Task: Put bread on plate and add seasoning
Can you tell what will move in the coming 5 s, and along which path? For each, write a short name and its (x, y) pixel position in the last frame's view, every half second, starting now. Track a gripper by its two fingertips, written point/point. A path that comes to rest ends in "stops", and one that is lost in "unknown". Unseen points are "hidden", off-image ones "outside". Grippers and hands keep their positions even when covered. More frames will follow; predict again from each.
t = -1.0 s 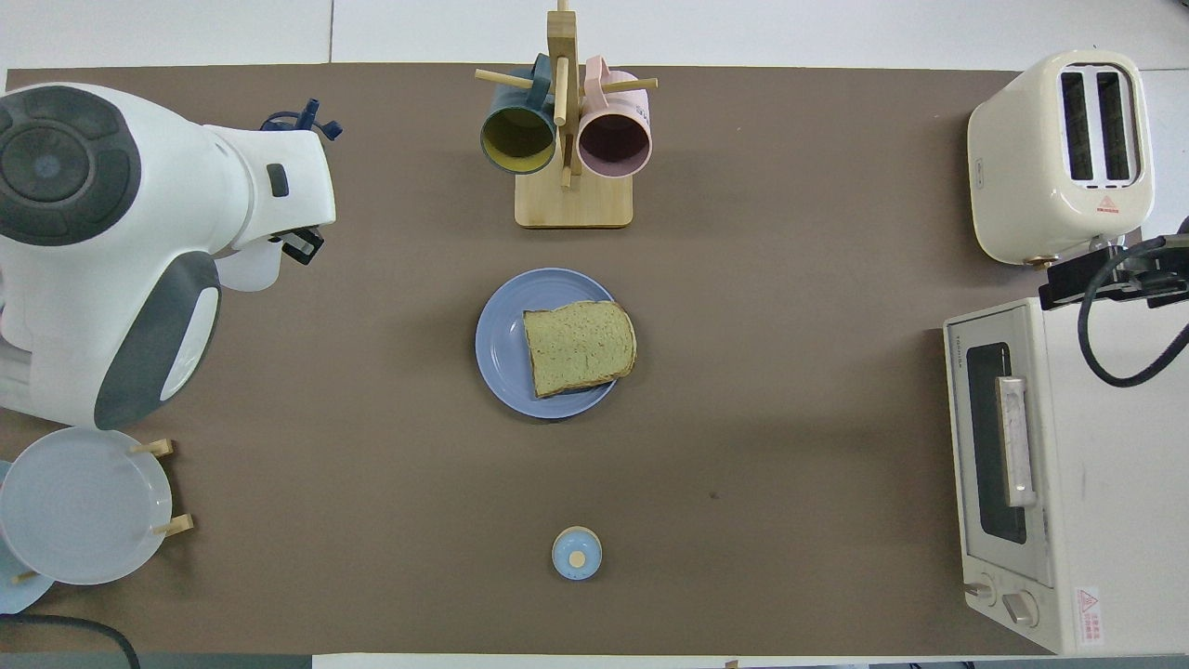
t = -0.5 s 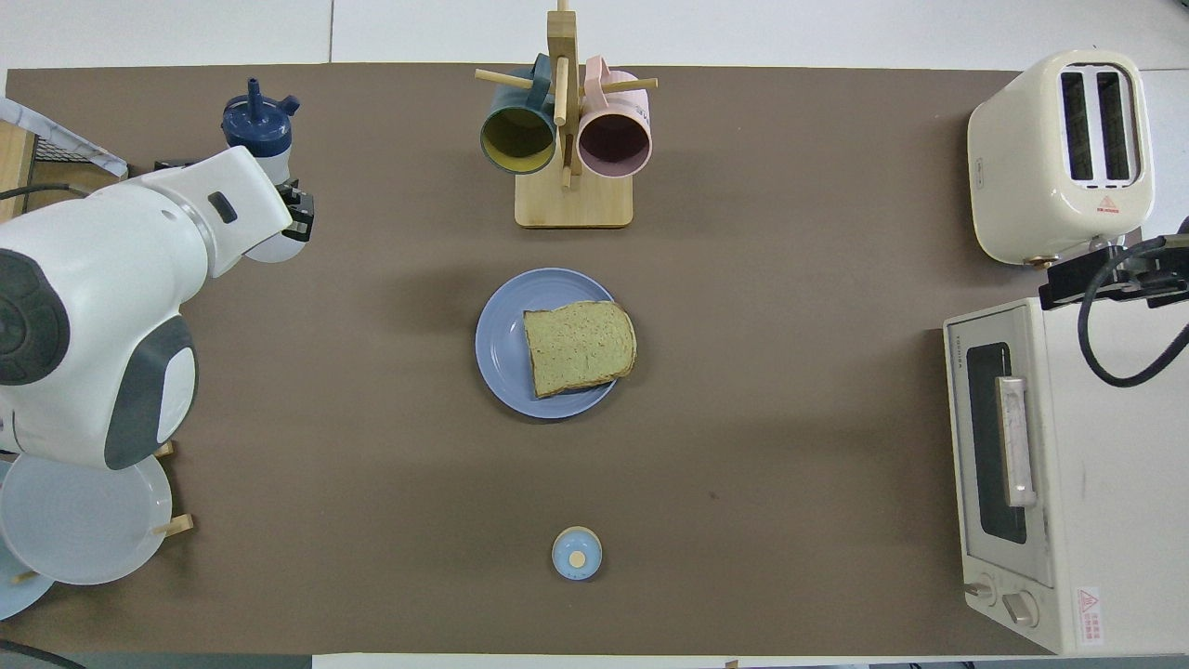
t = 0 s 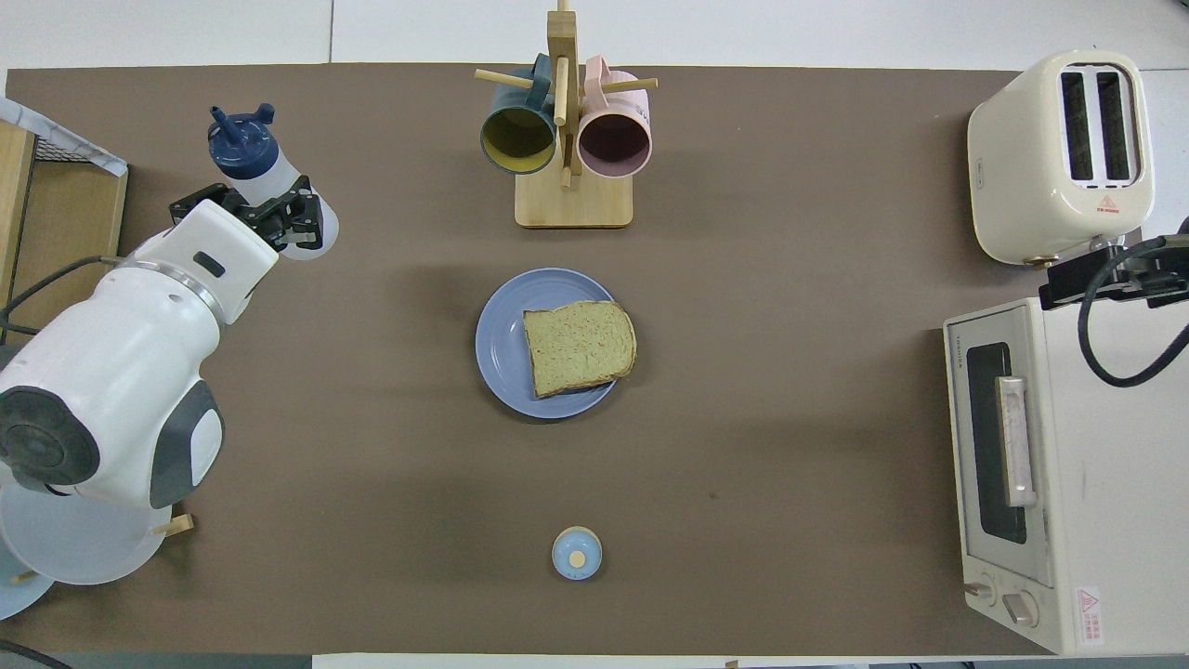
seasoning bottle with blue cap: (275, 188) (305, 198) (329, 208) (353, 221) (377, 223) (371, 216) (364, 218) (362, 223) stops
robot's left gripper: (303, 180)/(273, 177) (334, 182)/(307, 181) (348, 188)/(322, 187) (373, 210)/(348, 209) (400, 214)/(376, 211) (388, 208)/(365, 202) (386, 209)/(362, 202) (392, 222)/(347, 211) (395, 235)/(332, 220) (391, 241)/(328, 226) (377, 259)/(310, 243)

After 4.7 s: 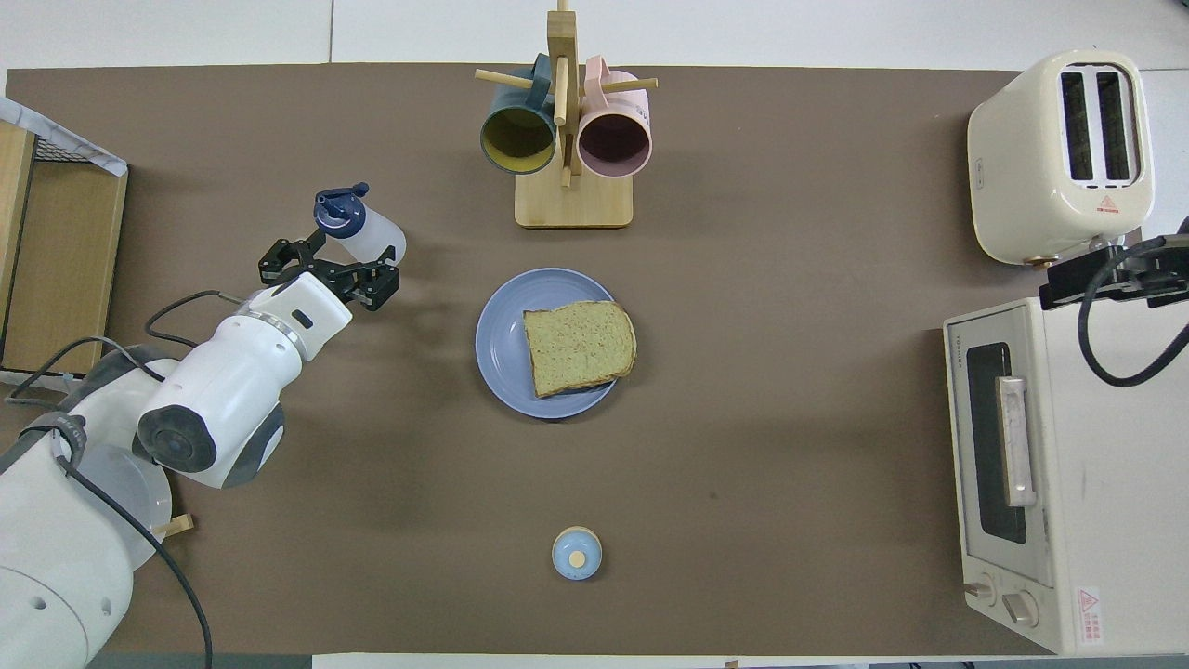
robot's left gripper: (386, 248)/(321, 233) (375, 271)/(306, 255) (428, 291)/(359, 272) (449, 278)/(374, 260) (463, 256)/(383, 243) (453, 220)/(366, 216) (393, 187)/(301, 182) (240, 200)/(144, 185) (159, 286)/(63, 267) (141, 330)/(46, 313) (135, 319)/(34, 315)

